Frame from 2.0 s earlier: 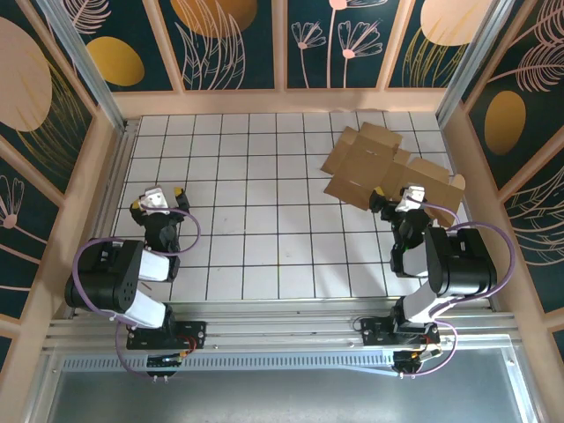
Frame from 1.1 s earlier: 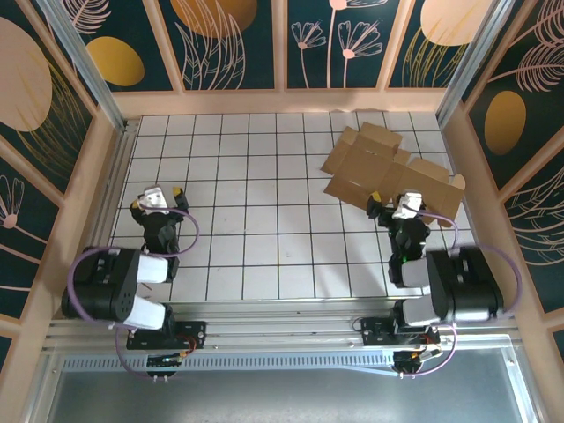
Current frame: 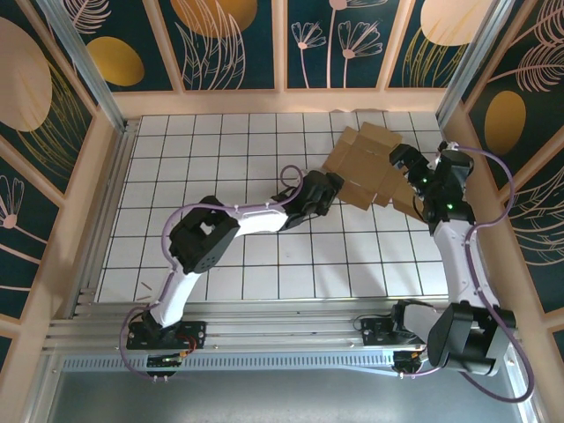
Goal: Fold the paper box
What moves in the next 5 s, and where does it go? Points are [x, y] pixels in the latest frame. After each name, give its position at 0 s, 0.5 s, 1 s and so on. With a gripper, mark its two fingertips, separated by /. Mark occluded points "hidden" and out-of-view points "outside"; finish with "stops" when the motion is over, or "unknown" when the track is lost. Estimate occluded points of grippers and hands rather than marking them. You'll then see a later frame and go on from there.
brown cardboard box: [392, 174] [395, 173] [365, 175] [317, 183] [291, 200] [286, 206] [285, 213] [284, 221] [291, 226] [304, 208] [284, 183]
robot's left gripper: [331, 197]/[339, 180] [345, 193]/[349, 184] [337, 192]/[337, 192] [252, 163]/[253, 163] [253, 161]/[253, 161] [251, 164]/[251, 164] [230, 152]/[244, 153] [244, 191]/[252, 187] [264, 209]/[268, 207] [267, 208]/[274, 204] [253, 172]/[258, 170]
robot's right gripper: [400, 147]/[422, 164] [407, 150]/[433, 166] [407, 149]/[433, 165] [355, 140]/[379, 147] [334, 151]/[357, 153] [331, 167]/[342, 168] [332, 158]/[334, 158] [324, 171]/[325, 170] [322, 178]/[324, 177] [329, 158]/[330, 158] [334, 157]/[335, 157]

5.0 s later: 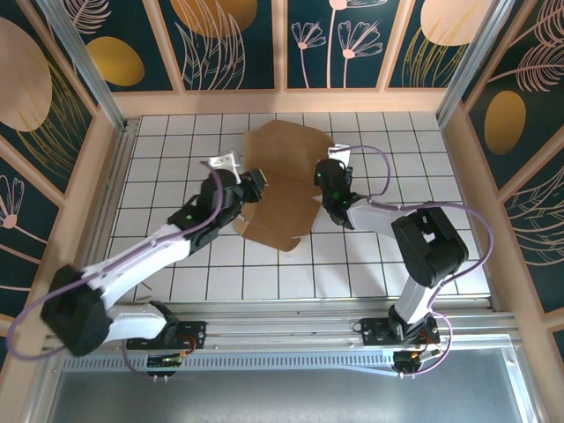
brown cardboard box: [284, 183] [279, 189] [279, 189] [285, 191] [285, 189] [285, 189] [285, 189] [278, 191] [270, 193] [266, 196] [268, 199]
robot's left gripper: [254, 172]/[258, 171] [282, 191]/[282, 191] [277, 207]/[277, 207] [278, 206]/[278, 206] [278, 203]/[279, 203] [279, 202]/[279, 202] [279, 202]/[279, 202] [266, 194]/[269, 194] [240, 192]/[249, 189] [221, 158]/[235, 149] [242, 164]/[254, 152]
robot's right gripper: [334, 157]/[335, 157] [330, 167]/[331, 167] [323, 174]/[330, 173] [338, 115]/[368, 109] [328, 128]/[348, 127] [323, 145]/[339, 145] [326, 144]/[327, 144] [296, 149]/[297, 148] [298, 159]/[299, 158] [293, 170]/[295, 168] [293, 172]/[296, 169]

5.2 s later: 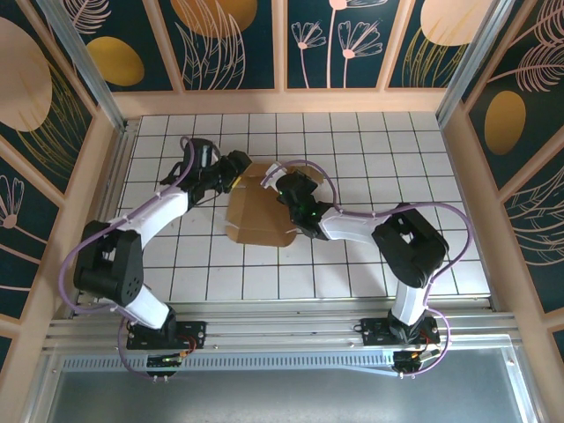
brown cardboard box: [269, 200] [269, 200] [269, 200] [269, 200] [264, 195] [268, 189] [270, 187] stops
robot's left gripper: [240, 175]/[250, 161] [240, 176]/[247, 160] [252, 181]/[256, 167] [250, 184]/[252, 170] [249, 167]/[249, 164] [266, 147]/[266, 147] [271, 148]/[272, 147] [269, 151]/[272, 146] [232, 126]/[243, 120] [251, 144]/[265, 142] [260, 147]/[269, 144]
robot's right gripper: [293, 172]/[296, 169] [293, 169]/[296, 166] [288, 169]/[291, 165] [286, 169]/[289, 166] [278, 177]/[286, 168] [285, 107]/[304, 97] [281, 138]/[297, 134] [280, 144]/[292, 142] stops

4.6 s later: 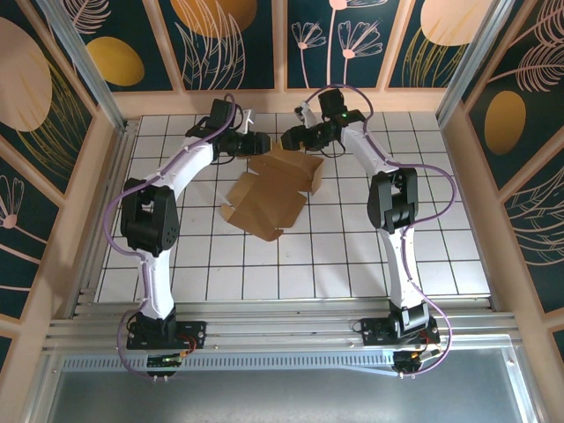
brown cardboard box: [271, 187] [273, 185] [275, 184] [275, 184] [274, 183] [272, 180] [272, 179] [272, 179] [274, 179] [282, 177] [288, 173]
robot's left gripper: [255, 147]/[268, 145] [261, 146]/[268, 144] [249, 148]/[262, 145] [223, 157]/[233, 155] [241, 166]/[251, 164] [255, 162]/[263, 162] [253, 161]/[266, 162] [249, 159]/[262, 159] [257, 160]/[265, 161] [262, 154]/[267, 155] [276, 150]/[282, 151]
robot's right gripper: [281, 143]/[293, 141] [284, 142]/[297, 140] [284, 142]/[296, 141] [284, 142]/[296, 141] [284, 142]/[296, 141] [284, 143]/[296, 141] [284, 142]/[296, 140] [284, 142]/[296, 140] [284, 142]/[296, 141] [288, 140]/[302, 140] [302, 128]/[314, 131]

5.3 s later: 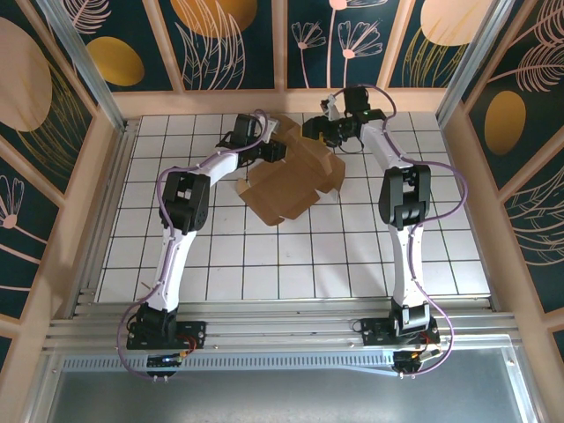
brown cardboard box: [291, 170] [295, 173] [295, 173] [296, 173] [296, 173] [297, 173] [300, 176] [299, 175] [297, 176] [299, 184] [290, 212]
robot's left gripper: [280, 147]/[286, 149] [261, 140]/[271, 141] [253, 91]/[264, 101] [260, 112]/[270, 127] [265, 115]/[275, 133] [278, 121]/[282, 131] [276, 130]/[277, 131] [277, 127]/[279, 128] [280, 130]/[281, 130] [278, 139]/[284, 139] [282, 131]/[291, 130]

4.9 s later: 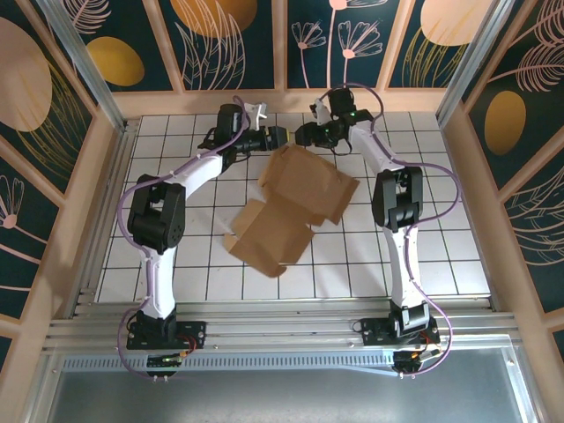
brown cardboard box: [290, 210] [290, 221] [290, 221] [291, 216] [296, 193] [304, 190] [310, 197] [310, 196] [313, 194] [325, 184] [335, 167]
robot's left gripper: [280, 135]/[290, 133] [263, 137]/[276, 139] [257, 160]/[271, 163] [249, 166]/[266, 169] [236, 163]/[256, 167] [235, 157]/[251, 162] [257, 143]/[272, 156] [276, 143]/[287, 155] [292, 151]/[295, 154] stops
robot's right gripper: [297, 137]/[310, 136] [298, 152]/[313, 150] [321, 165]/[341, 160] [323, 181]/[333, 176] [326, 156]/[328, 154] [335, 153]/[335, 152] [334, 152]/[334, 151] [332, 151]/[332, 150] [333, 151]/[333, 150] [311, 165]/[314, 154] [330, 120]/[355, 99]

